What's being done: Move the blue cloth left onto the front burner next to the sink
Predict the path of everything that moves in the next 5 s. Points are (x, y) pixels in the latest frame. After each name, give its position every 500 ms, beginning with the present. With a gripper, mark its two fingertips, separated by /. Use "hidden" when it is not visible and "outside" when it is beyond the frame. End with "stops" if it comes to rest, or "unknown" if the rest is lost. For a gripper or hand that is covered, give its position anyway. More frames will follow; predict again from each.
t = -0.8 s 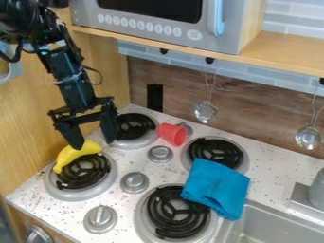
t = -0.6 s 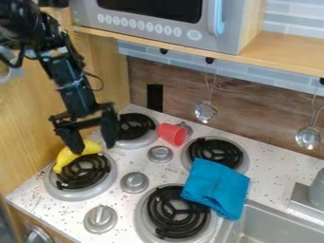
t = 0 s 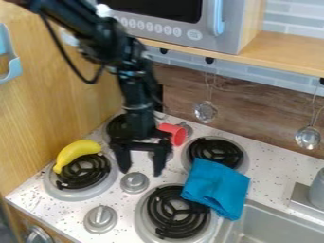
blue cloth: (217, 187) (217, 187) (217, 187) (215, 190) (206, 198) (191, 216) (171, 235) (170, 231) (180, 219) (182, 199) (183, 195)
black robot gripper: (125, 172)/(157, 176) (169, 170)/(201, 184) (195, 165)/(226, 181) (187, 181)/(219, 195) (167, 198)/(200, 212) (145, 222)/(177, 232) (109, 241)/(143, 241) (141, 233)/(175, 240) (167, 209)/(196, 223) (170, 180)/(201, 189) (179, 158)/(209, 168)

